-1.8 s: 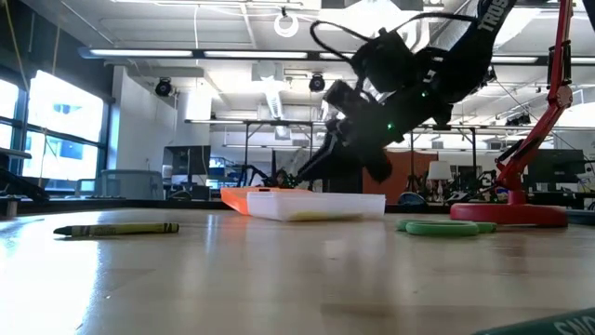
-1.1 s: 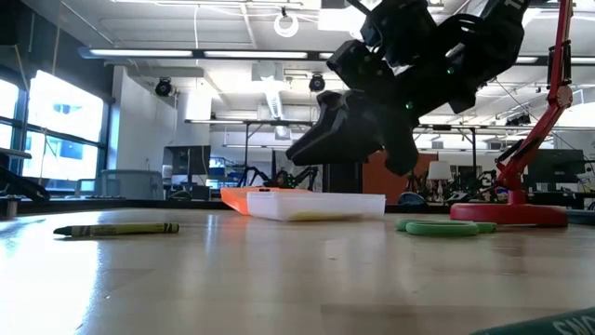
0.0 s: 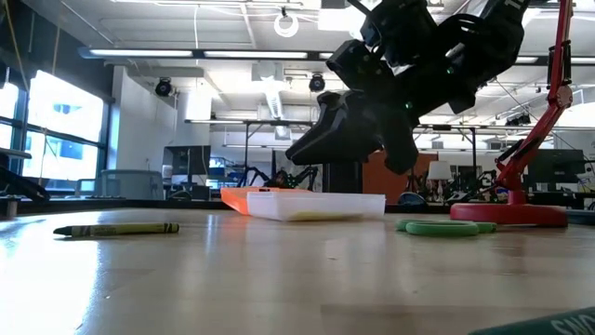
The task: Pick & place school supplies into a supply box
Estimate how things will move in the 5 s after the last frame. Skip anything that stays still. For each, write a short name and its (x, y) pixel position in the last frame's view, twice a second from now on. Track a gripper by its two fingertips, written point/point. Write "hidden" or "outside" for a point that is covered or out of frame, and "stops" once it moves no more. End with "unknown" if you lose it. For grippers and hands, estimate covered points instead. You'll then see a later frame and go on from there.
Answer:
robot's left gripper: outside outside outside outside outside outside outside outside outside outside (70, 174)/(78, 174)

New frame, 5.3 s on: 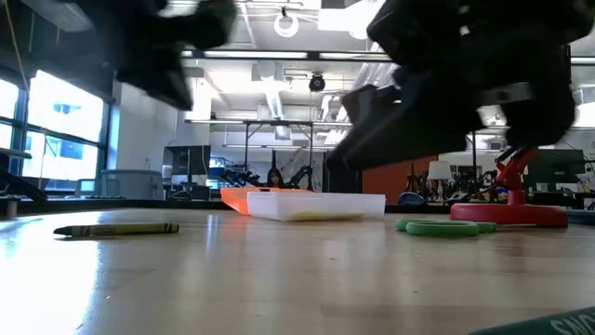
dark green marker: (553, 327) (553, 327) (553, 327) (553, 327) (549, 325) (528, 320) (507, 314) (433, 259) (359, 205) hidden hidden
robot's left gripper: (187, 107)/(190, 107) (319, 148)/(323, 147) (309, 206)/(318, 206) (326, 170)/(336, 169) (334, 53)/(342, 49) outside outside outside outside outside outside
robot's right gripper: (345, 165)/(332, 164) (420, 164)/(399, 158) (499, 203)/(463, 194) outside/(518, 228) outside/(560, 239) outside outside (324, 155)/(323, 154) (323, 166)/(322, 165) (335, 189)/(334, 187) (327, 160)/(325, 155)

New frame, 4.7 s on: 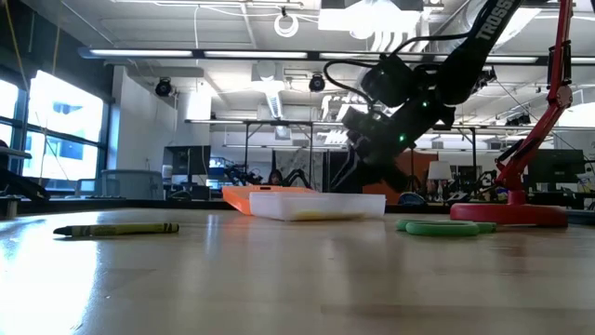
yellow-green crayon: (117, 229) (117, 229) (117, 229) (117, 229) (117, 229) (117, 229) (116, 229) (115, 229) (129, 227) (221, 192) (326, 157)
robot's left gripper: outside (127, 23)/(135, 3) (152, 152)/(160, 150) (131, 183)/(135, 182) (124, 213)/(126, 212) (127, 214)/(129, 213) (131, 228)/(134, 228) (147, 243)/(151, 245) (154, 244)/(156, 245) (240, 213)/(243, 213) (351, 144)/(354, 144)
robot's right gripper: (335, 189)/(333, 185) (326, 120)/(323, 118) (380, 97)/(366, 99) (398, 93)/(381, 95) (397, 94)/(381, 95) (397, 94)/(381, 95) (398, 94)/(381, 95) (398, 94)/(381, 95) (398, 94)/(381, 95) (415, 42)/(392, 52) (452, 132)/(429, 130)

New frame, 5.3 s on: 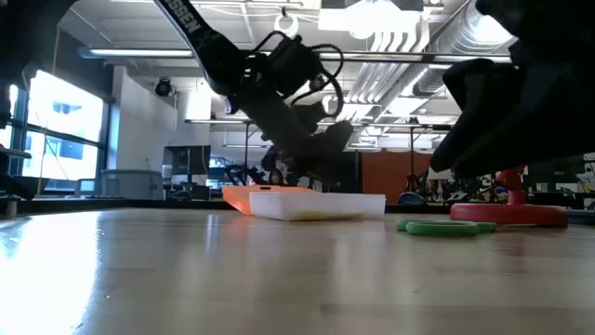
green-handled scissors: (446, 227) (446, 227) (446, 227) (441, 226) (414, 215) (357, 187) (320, 189) (318, 208) stops
robot's left gripper: (332, 179)/(338, 178) (325, 177)/(333, 175) (338, 81)/(339, 81) (298, 11)/(300, 10) outside outside outside outside outside (220, 87)/(221, 87) (227, 167)/(227, 167)
robot's right gripper: (457, 173)/(439, 166) (506, 228)/(488, 215) (462, 228)/(448, 217) (449, 245)/(437, 237) (426, 232)/(425, 231) (318, 131)/(318, 131) (306, 187)/(305, 185) (297, 175)/(293, 168) (301, 95)/(300, 92) (339, 120)/(339, 120) (363, 173)/(363, 173)

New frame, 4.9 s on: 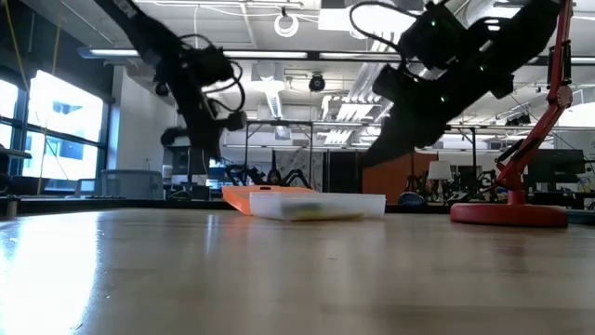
translucent supply box with orange lid: (304, 204) (306, 204) (314, 202) (319, 190) (321, 184) (320, 197) (318, 197) (313, 198) (308, 198) stops
robot's left gripper: (221, 159)/(221, 159) (239, 200)/(239, 200) (271, 183)/(271, 183) (287, 157)/(287, 157) (315, 131)/(315, 131) (312, 132)/(312, 132) (291, 166)/(291, 166) (273, 178)/(274, 177) (267, 179)/(267, 179) (268, 90)/(268, 90) (186, 38)/(186, 37)
robot's right gripper: (356, 163)/(356, 163) (373, 196)/(373, 196) (373, 222)/(373, 222) (375, 224)/(375, 224) (374, 222)/(374, 222) (369, 219)/(369, 219) (354, 138)/(354, 138) (360, 194)/(360, 194) (355, 189)/(355, 189) (367, 118)/(367, 118) (472, 21)/(472, 21)

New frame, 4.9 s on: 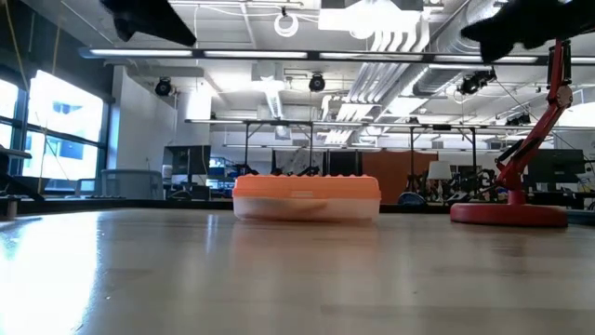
robot's left gripper: (199, 44)/(199, 43) (157, 43)/(156, 41) (142, 39)/(142, 39) (115, 59)/(111, 56) (116, 71)/(112, 68) stops
robot's right gripper: (457, 39)/(457, 39) (482, 27)/(482, 27) (472, 44)/(472, 44) (466, 74)/(466, 74) stops

